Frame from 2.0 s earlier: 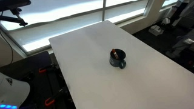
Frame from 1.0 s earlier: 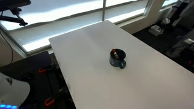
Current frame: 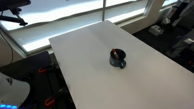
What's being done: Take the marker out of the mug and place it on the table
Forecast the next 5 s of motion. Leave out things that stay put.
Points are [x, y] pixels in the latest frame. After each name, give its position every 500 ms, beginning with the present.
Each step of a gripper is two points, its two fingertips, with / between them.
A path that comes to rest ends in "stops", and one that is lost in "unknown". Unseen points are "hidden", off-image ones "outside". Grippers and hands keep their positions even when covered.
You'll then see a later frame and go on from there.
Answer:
gripper: outside outside [82, 1]/outside outside [96, 4]/outside [99, 18]/[91, 2] [101, 20]/[94, 4] stops

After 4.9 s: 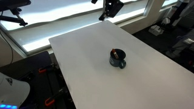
gripper: [101, 20]/[93, 4] [107, 28]/[96, 15] [111, 31]/[96, 21] [111, 31]/[97, 21] [111, 31]/[97, 21] [111, 32]/[97, 22] [122, 38]/[108, 28] [123, 39]/[110, 29] [125, 40]/[111, 30] [117, 39]/[104, 30] [116, 42]/[103, 32]

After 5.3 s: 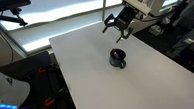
gripper: [116, 43]/[103, 34] [117, 51]/[105, 42] [116, 53]/[105, 44] [120, 56]/[107, 48] [121, 57]/[108, 51] [122, 57]/[108, 51] [123, 54]/[110, 49] [123, 53]/[110, 48] [120, 54]/[108, 49] [117, 56]/[107, 51] [117, 57]/[107, 52]

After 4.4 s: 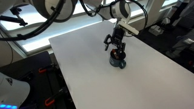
marker with orange-red cap: [116, 56] [116, 56] [116, 56] [116, 56] [117, 56] [117, 56] [118, 56] [118, 56] [118, 56] [120, 57] [122, 59]
dark teal mug: [118, 58] [117, 59] [117, 59] [117, 59] [117, 59] [117, 59] [117, 59] [117, 59] [117, 59] [118, 60] [122, 62]
gripper: [117, 56]/[106, 51] [117, 56]/[107, 51] [114, 58]/[109, 55] [116, 56]/[111, 54] [119, 56]/[109, 52] [125, 54]/[112, 51] [131, 51]/[118, 50] [131, 50]/[118, 50] [131, 51]/[118, 50] [127, 54]/[121, 54] [125, 54]/[122, 54]

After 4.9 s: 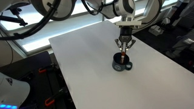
marker with orange-red cap: [122, 59] [121, 59] [121, 59] [120, 59] [124, 61] [124, 62] [131, 53] [138, 43] [137, 41] [128, 45] [126, 53]
dark teal mug: [122, 62] [122, 62] [122, 62] [122, 62] [125, 64] stops
gripper: [125, 54]/[122, 54] [127, 55]/[117, 54] [129, 55]/[115, 53] [131, 55]/[118, 53] [127, 56]/[121, 55] [125, 56]/[123, 56] [129, 55]/[126, 55] [143, 37]/[139, 37] [141, 31]/[138, 31] [130, 38]/[127, 38] [128, 50]/[126, 50]

